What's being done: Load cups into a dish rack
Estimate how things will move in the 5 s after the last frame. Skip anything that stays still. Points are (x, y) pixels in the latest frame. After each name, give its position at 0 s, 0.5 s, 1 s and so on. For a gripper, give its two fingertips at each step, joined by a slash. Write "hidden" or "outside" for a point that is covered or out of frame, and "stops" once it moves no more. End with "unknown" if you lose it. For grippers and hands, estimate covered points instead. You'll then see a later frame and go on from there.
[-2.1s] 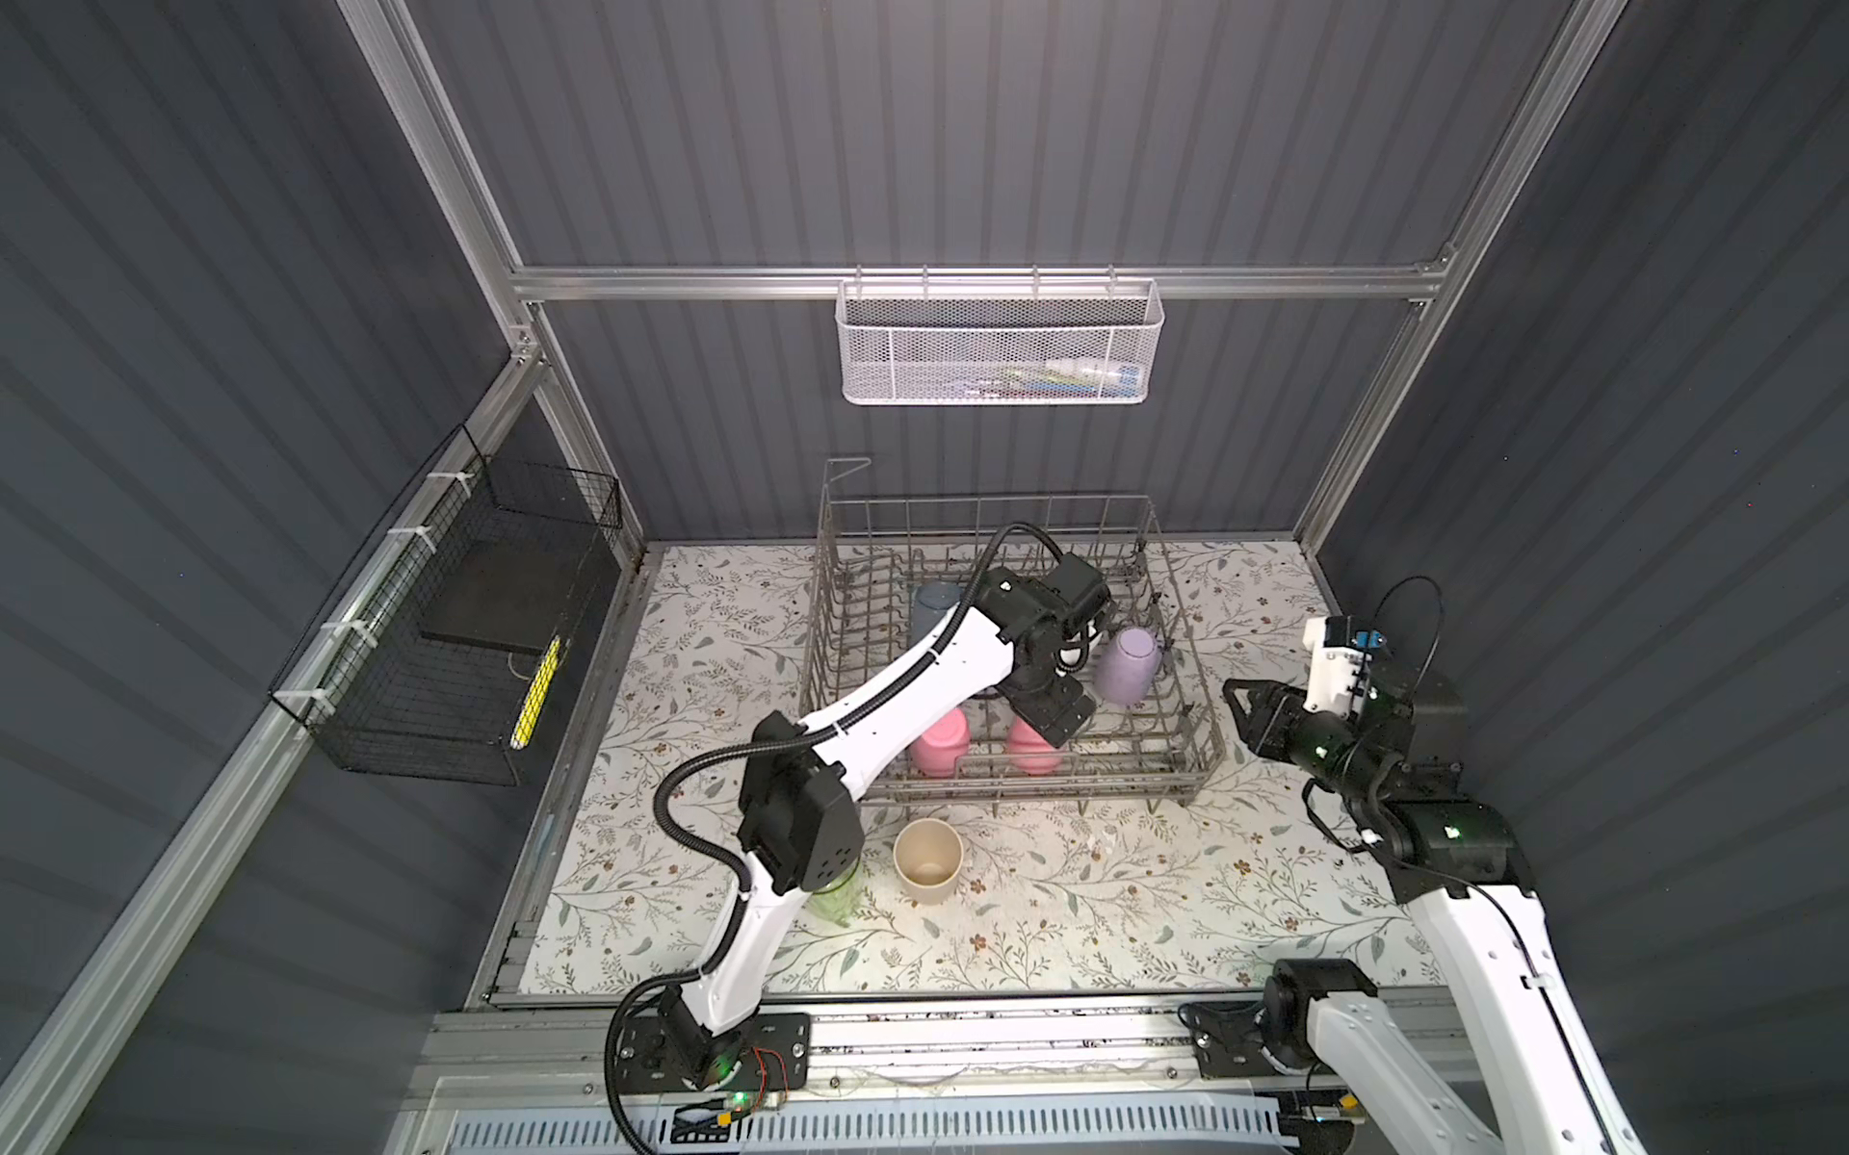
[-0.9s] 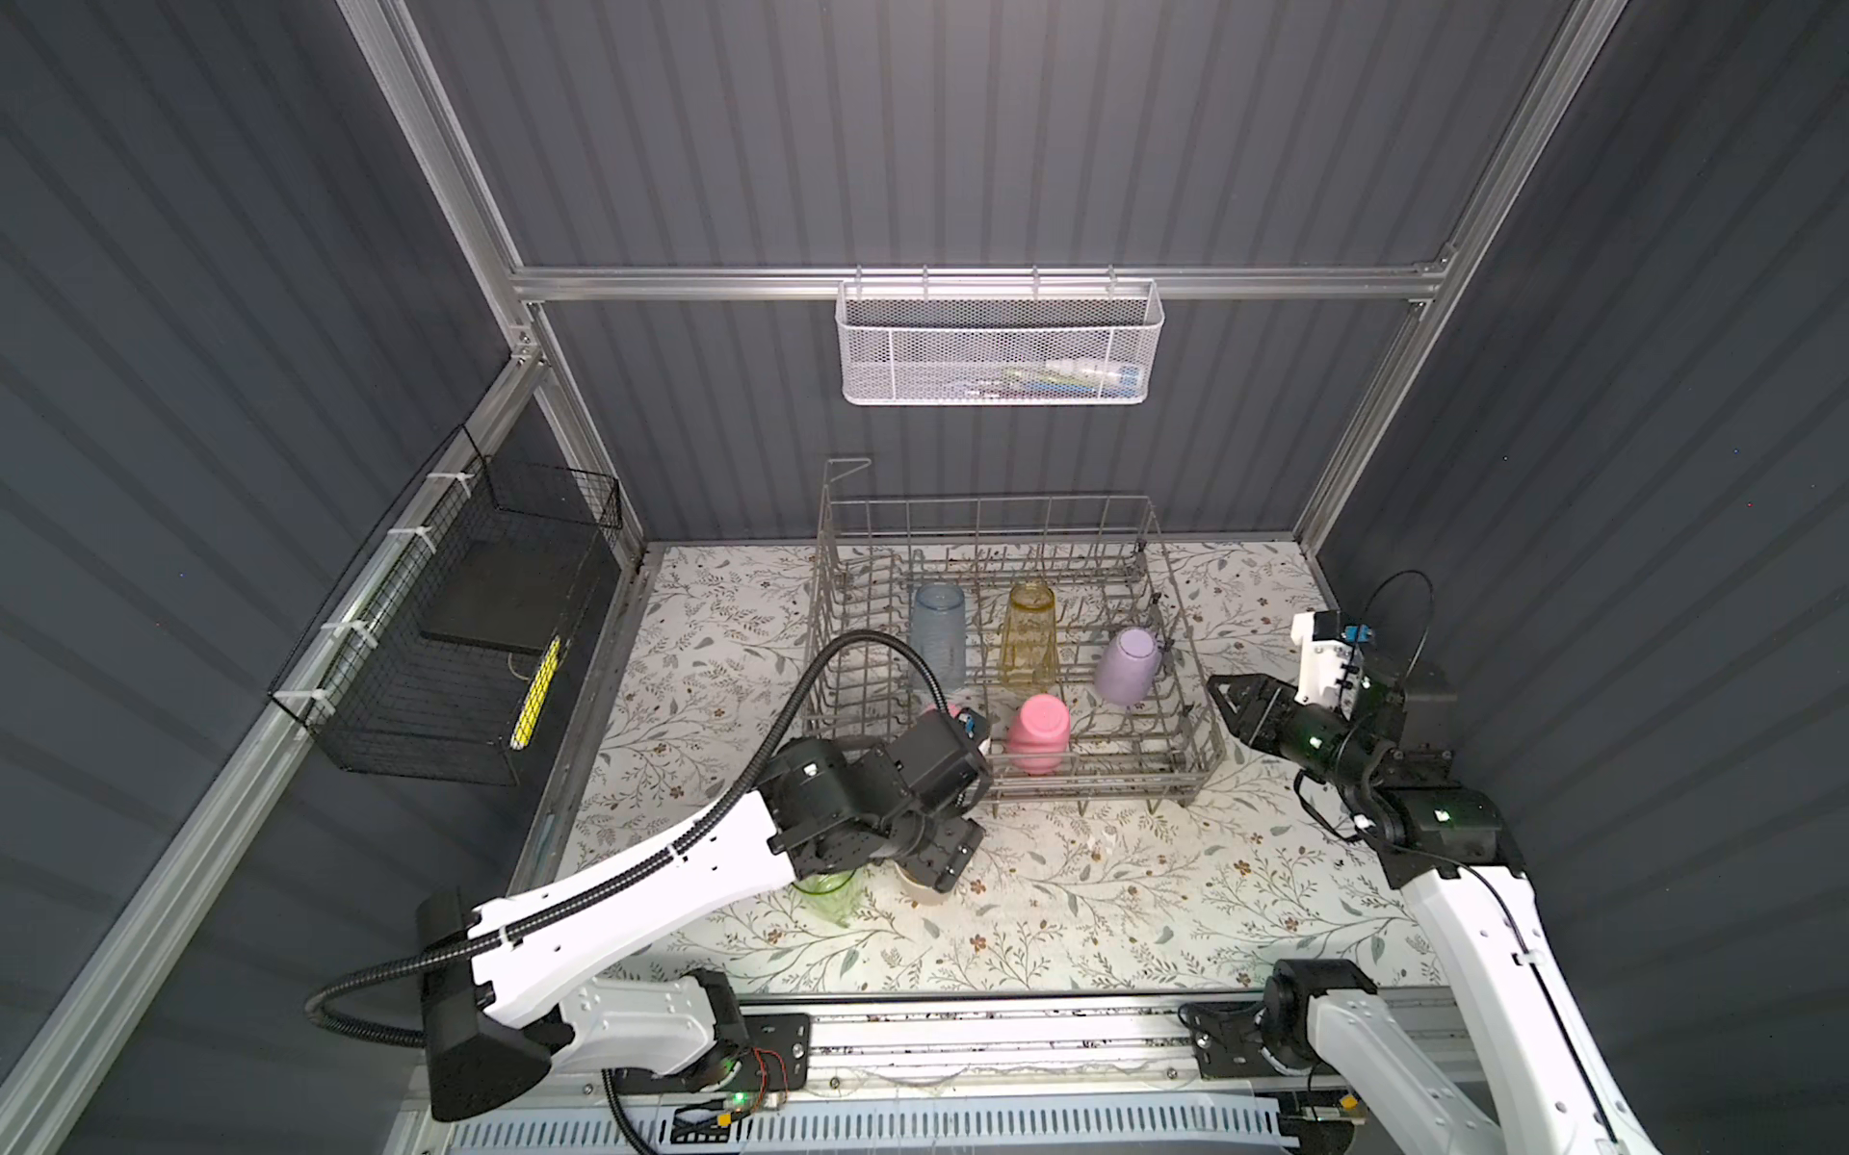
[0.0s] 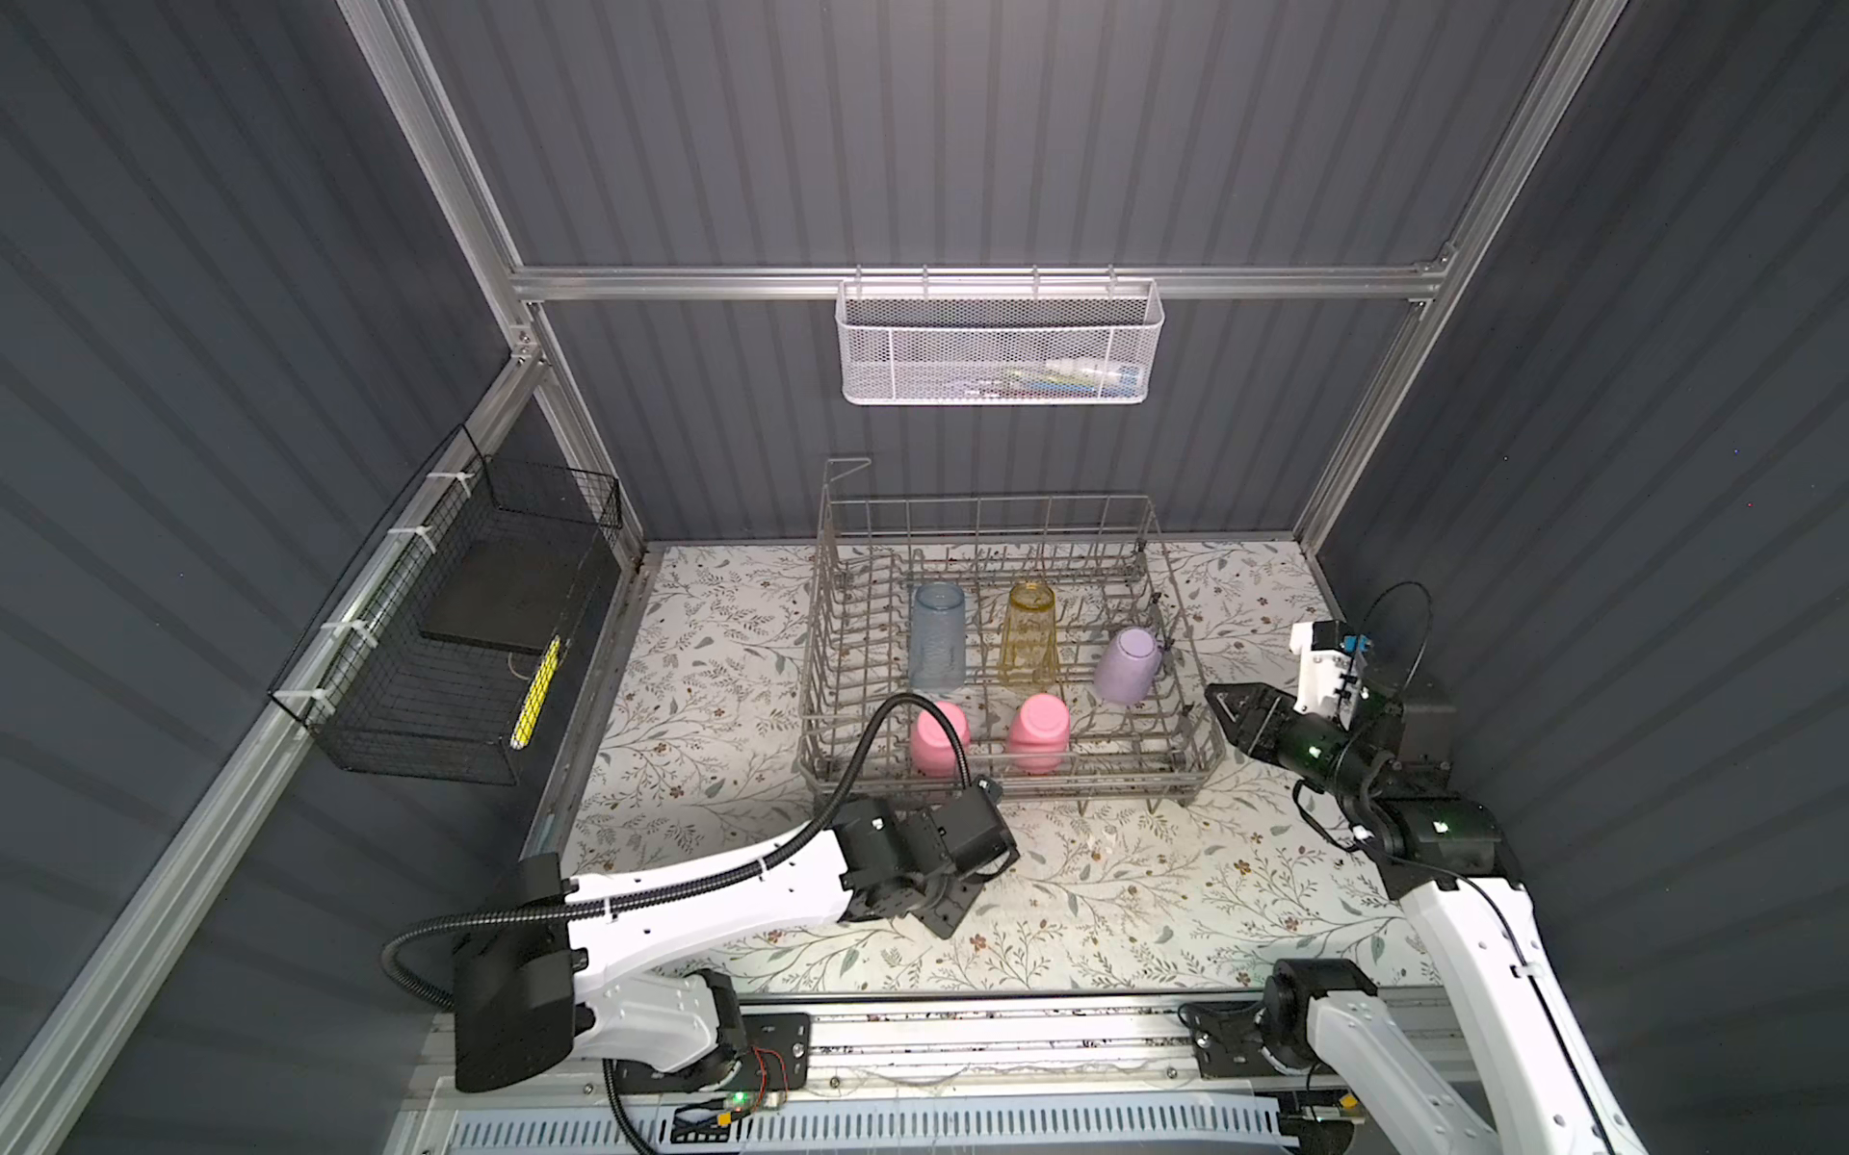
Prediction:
beige cup: hidden hidden hidden (979, 754) (1000, 621) (1057, 601) (1085, 616) (1109, 630) stops
robot's left gripper: (931, 870)/(963, 896) (943, 883)/(951, 889) (948, 888)/(950, 889) (986, 782)/(988, 784) (1003, 645)/(1005, 646) (1049, 604)/(1050, 605) (1072, 613)/(1072, 613) (1090, 632)/(1091, 632) stops
robot's right gripper: (1209, 689)/(1227, 695) (1207, 688)/(1224, 695) (1205, 688)/(1221, 695) (1197, 682)/(1213, 689) (1179, 649)/(1194, 653) (1167, 642)/(1166, 651) (1141, 631)/(1131, 641) (1119, 628)/(1109, 635) (1106, 624)/(1097, 632) stops

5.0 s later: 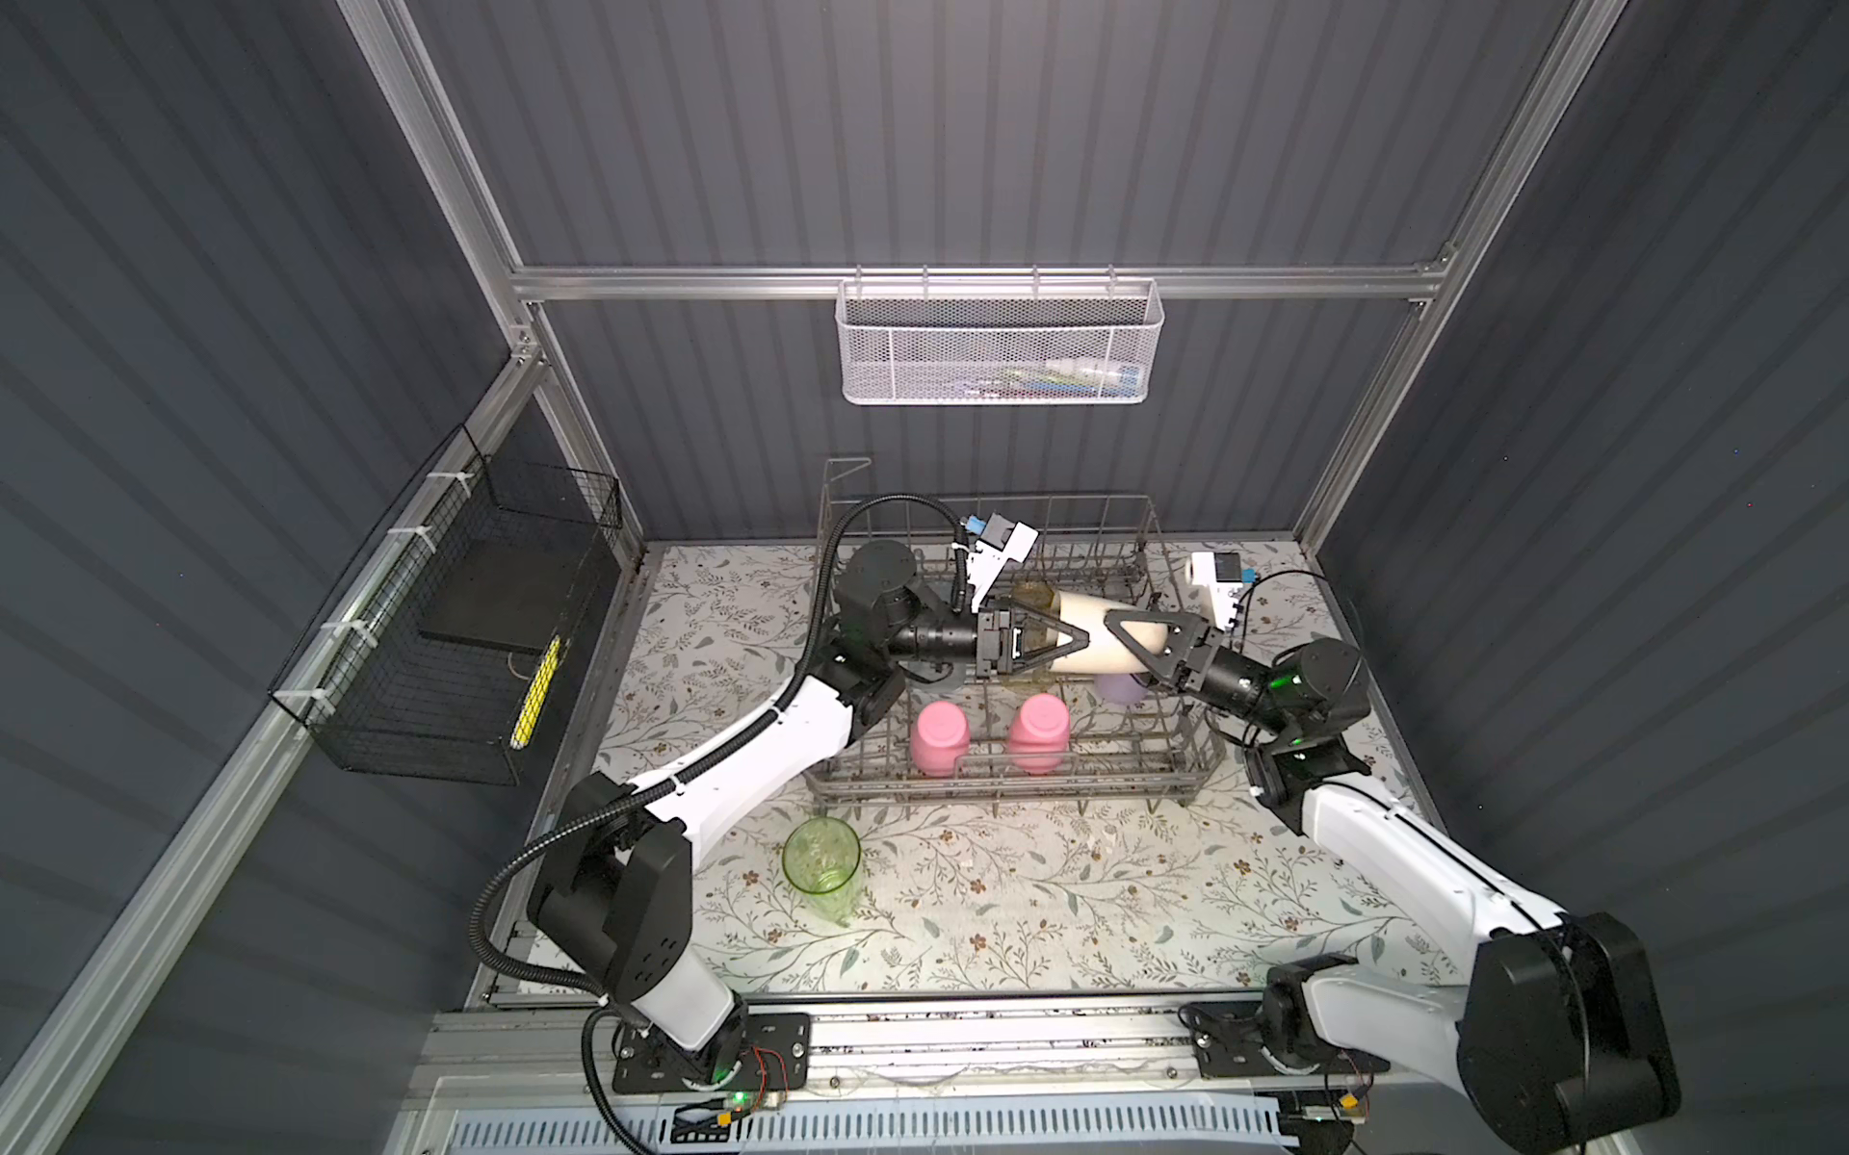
beige cup: (1109, 635) (1116, 641) (1144, 658) (1163, 697) (1157, 705) (1150, 706) (1147, 718) (1147, 729) stops
robot's left gripper: (1090, 640)/(1090, 640) (1084, 639)/(1087, 644) (1054, 634)/(1061, 642) (1038, 641)/(1046, 651) (1036, 652)/(1043, 661) stops
robot's right gripper: (1104, 622)/(1094, 630) (1114, 625)/(1104, 631) (1156, 616)/(1164, 623) (1154, 672)/(1199, 679) (1137, 683)/(1188, 681) (1128, 685)/(1180, 679) (1122, 703)/(1173, 693) (1120, 721)/(1170, 711) (1117, 725)/(1167, 716) (1111, 735)/(1168, 725) (1113, 717)/(1174, 708)

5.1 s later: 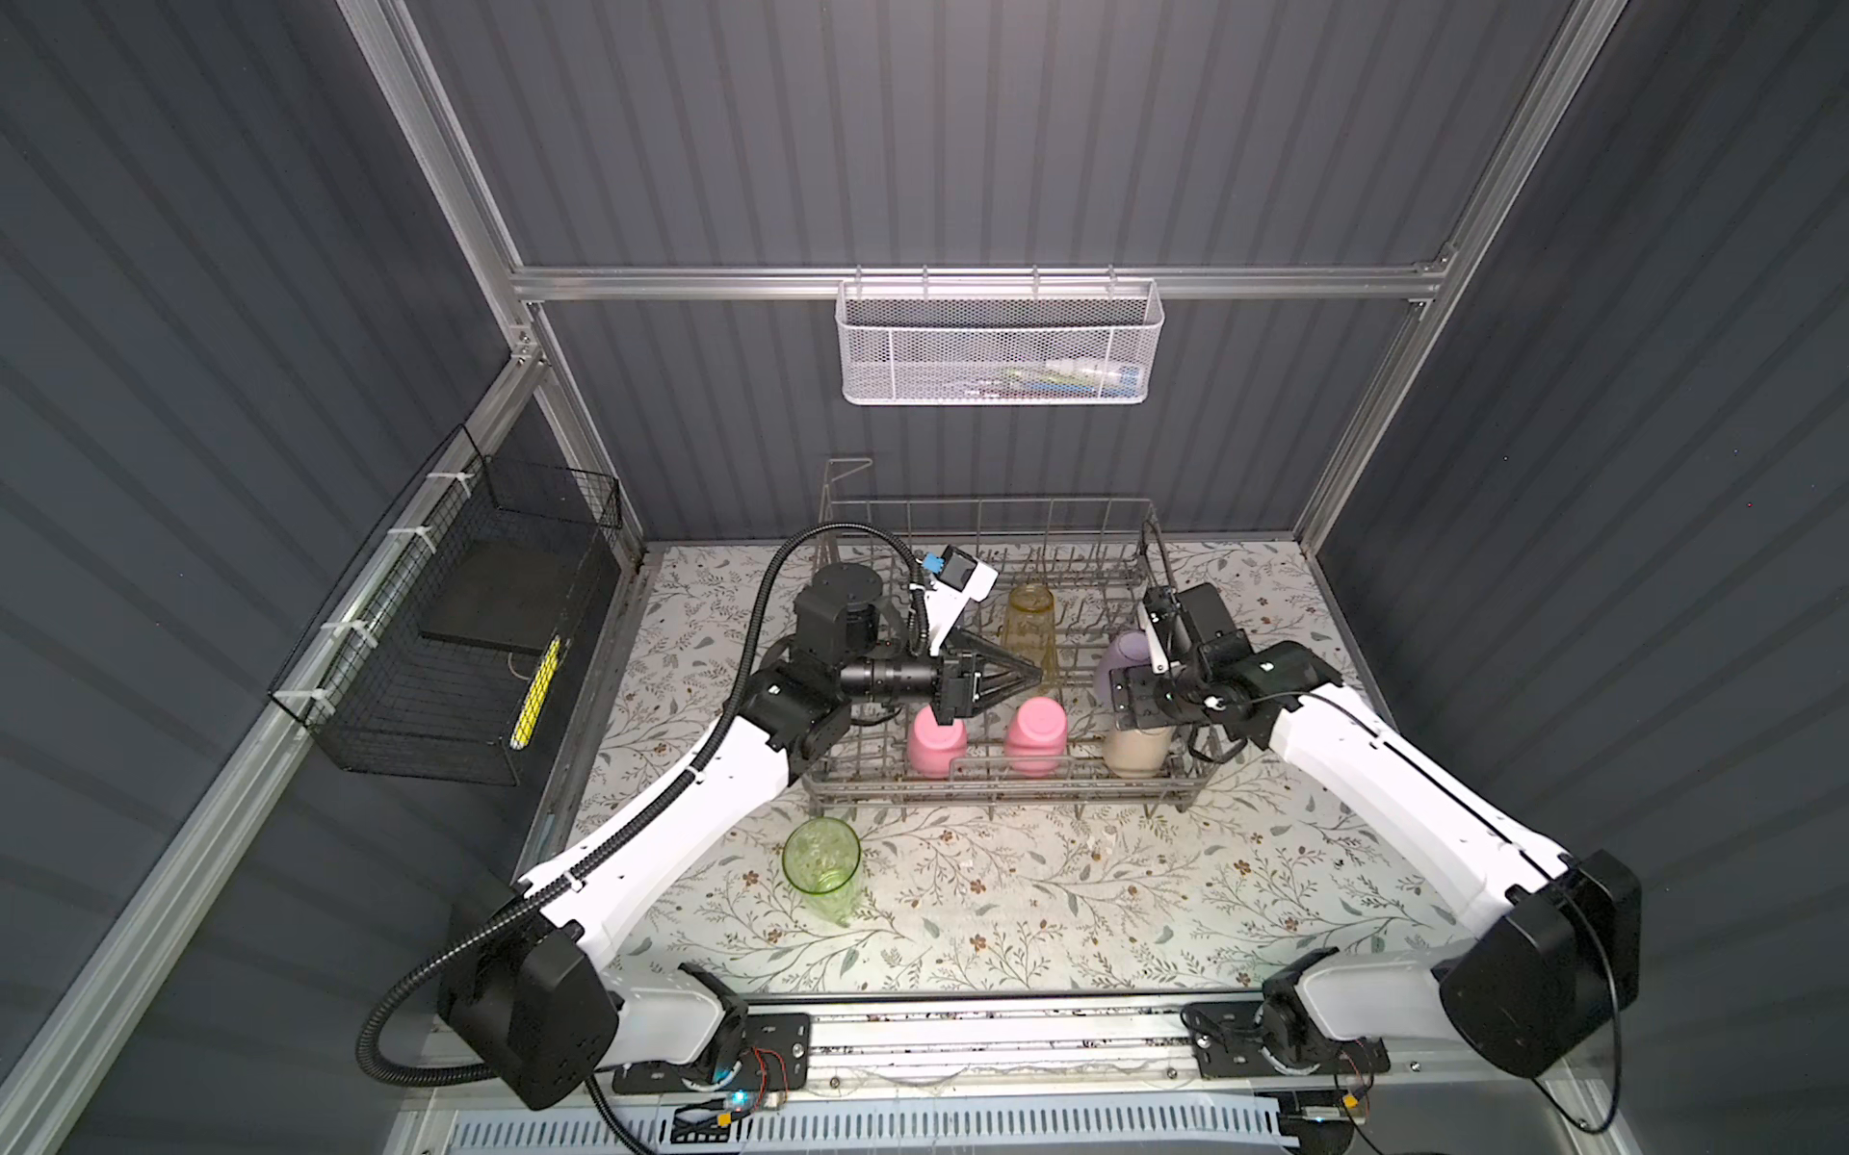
green translucent tumbler: (823, 866) (823, 866) (823, 866) (823, 866) (823, 866) (823, 866) (823, 866) (832, 872) (841, 878) (875, 832) (933, 702)
robot's left gripper: (1032, 665)/(1039, 672) (979, 677)/(989, 683) (834, 729)/(854, 731) (710, 667)/(775, 655) (672, 649)/(741, 630) (681, 647)/(750, 631) (686, 649)/(754, 634) (689, 650)/(757, 636) (690, 651)/(757, 638) (700, 646)/(766, 633) (813, 617)/(872, 621)
robot's right gripper: (1116, 698)/(1179, 690) (1162, 653)/(1234, 649) (1081, 682)/(1141, 660) (924, 828)/(957, 775) (856, 853)/(882, 815) (845, 856)/(869, 824) (848, 858)/(870, 830) (853, 853)/(869, 834) (864, 840)/(866, 837) (905, 793)/(907, 791) (987, 679)/(988, 678)

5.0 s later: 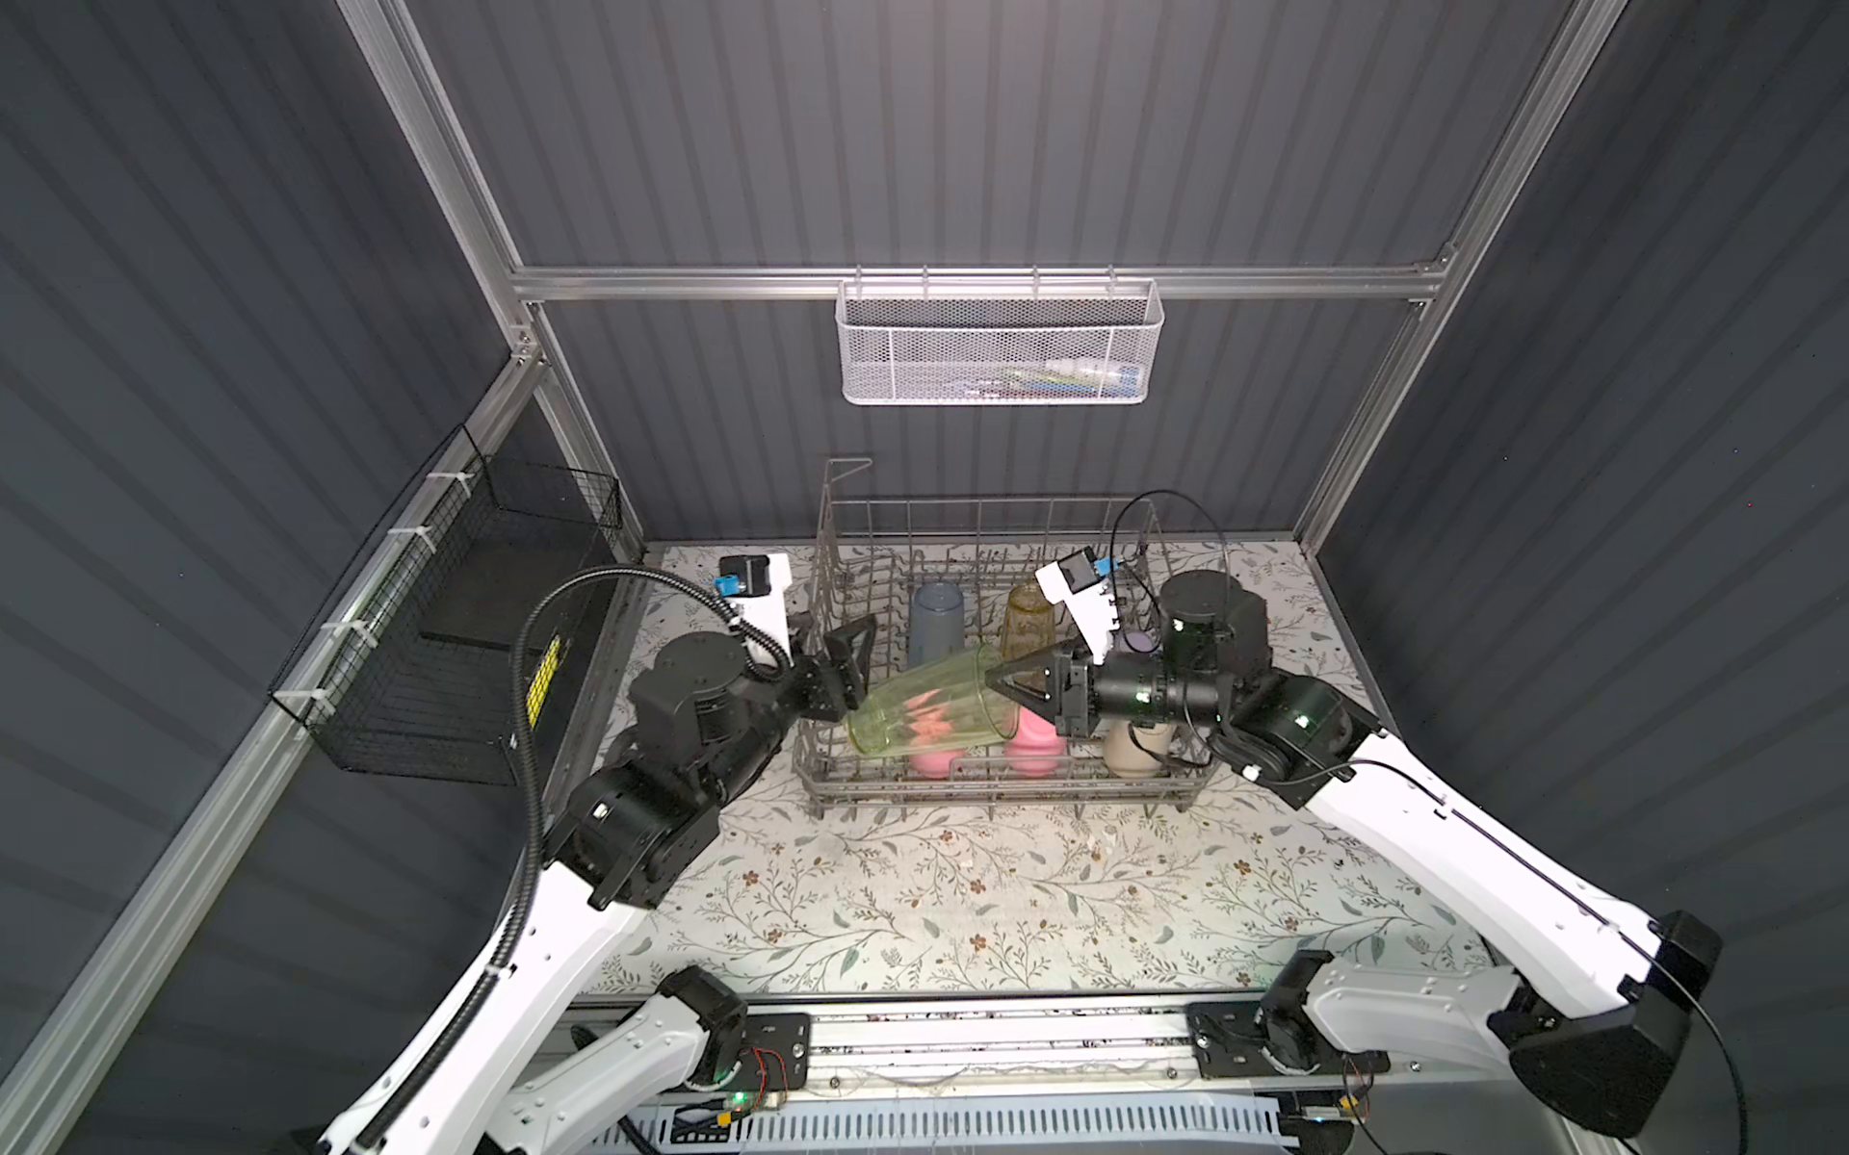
green translucent tumbler: (933, 702) (982, 661) (1012, 653) (1019, 640) stops
robot's left gripper: (813, 617)/(871, 621) (912, 591)/(953, 604) (959, 581)/(977, 589) (970, 597)/(982, 613) (971, 618)/(983, 637) (984, 630)/(993, 650) stops
robot's right gripper: (987, 679)/(988, 678) (1038, 654)/(1039, 654) (1075, 646)/(1075, 646) (1069, 638)/(1069, 638) stops

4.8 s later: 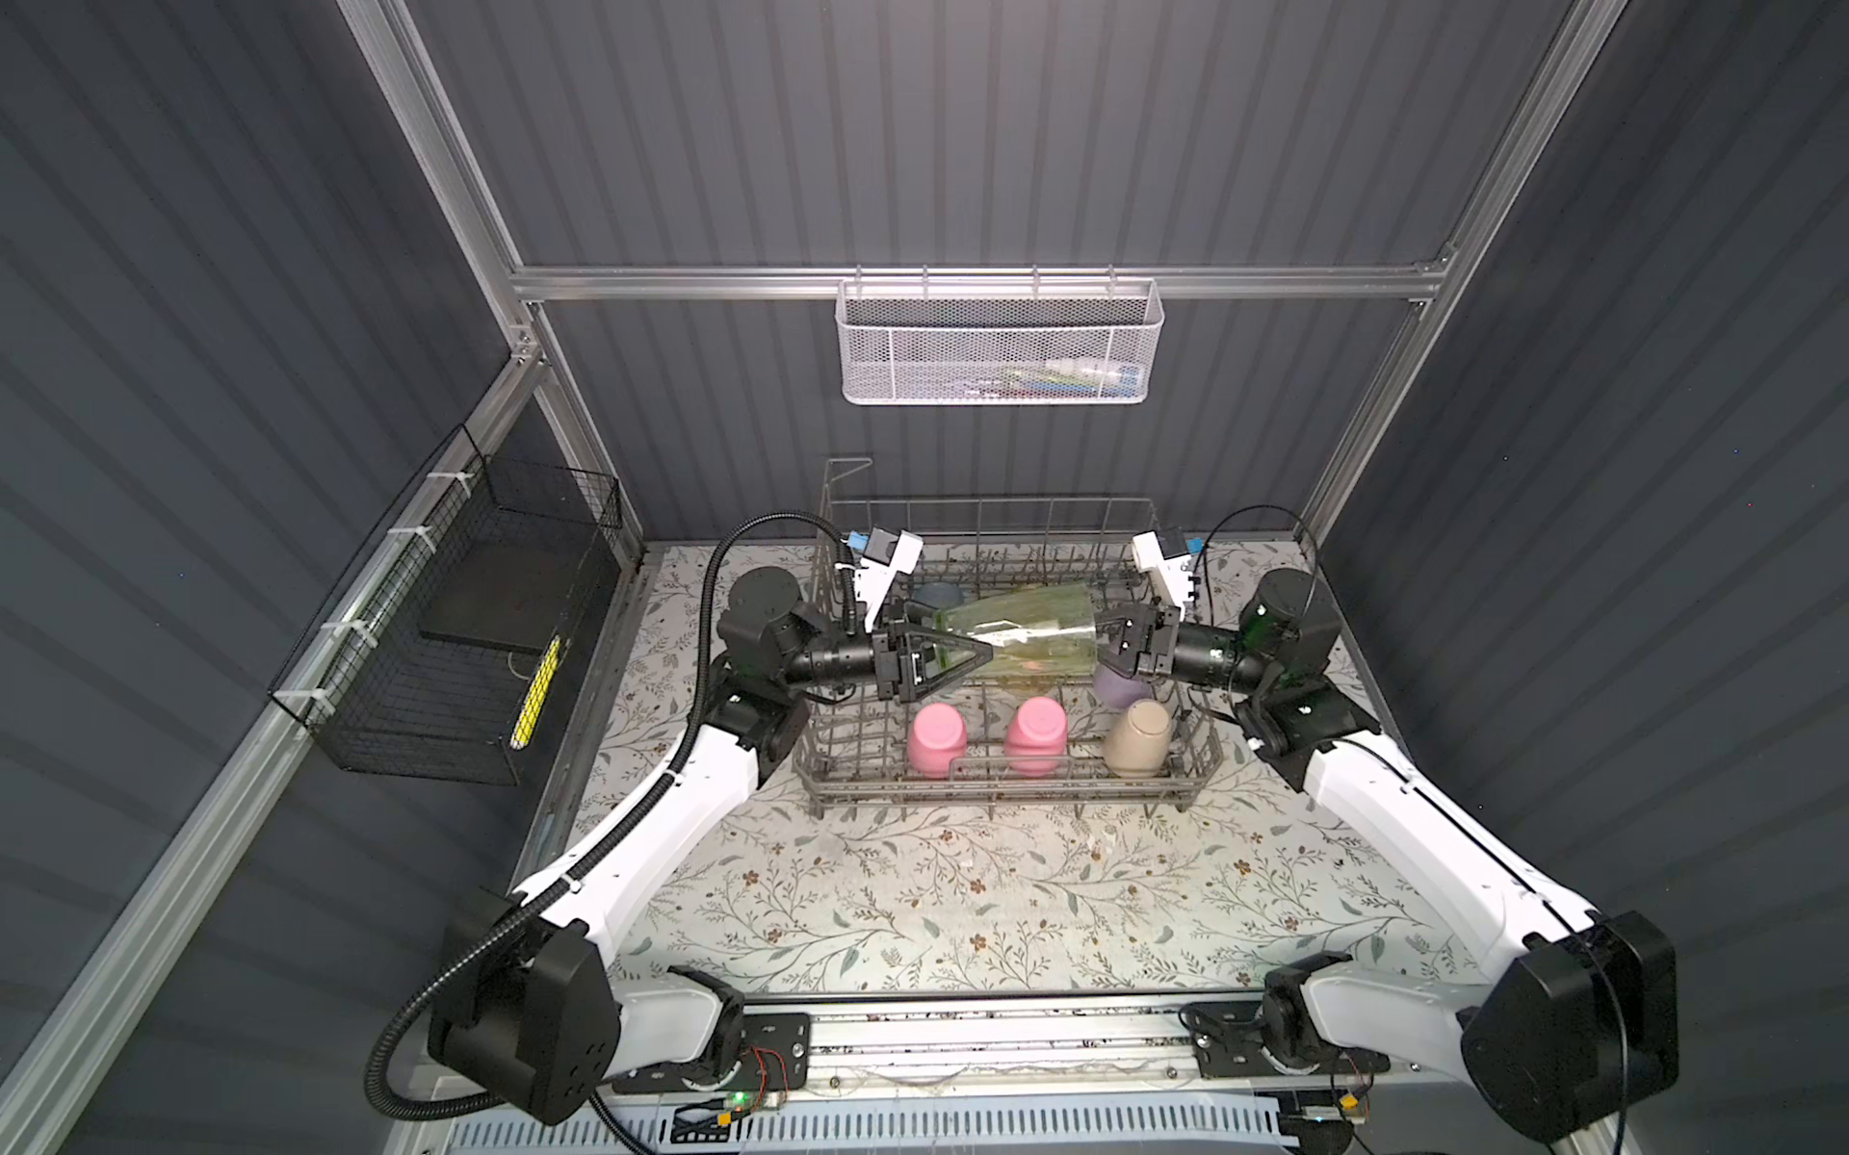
green translucent tumbler: (1017, 629) (1019, 632) (1020, 635) (1012, 625) (971, 584) (905, 613) (885, 636) (878, 645) (873, 649) stops
robot's left gripper: (985, 630)/(992, 651) (986, 628)/(992, 648) (985, 630)/(991, 650) (977, 627)/(988, 645) (919, 571)/(958, 586) (853, 613)/(902, 626) (849, 623)/(897, 639) (849, 631)/(896, 650) (855, 632)/(900, 655) stops
robot's right gripper: (1063, 629)/(1063, 630) (1062, 631)/(1062, 632) (1066, 629)/(1066, 631) (1107, 620)/(1107, 623) (1173, 632)/(1184, 636) (1182, 649)/(1196, 653) stops

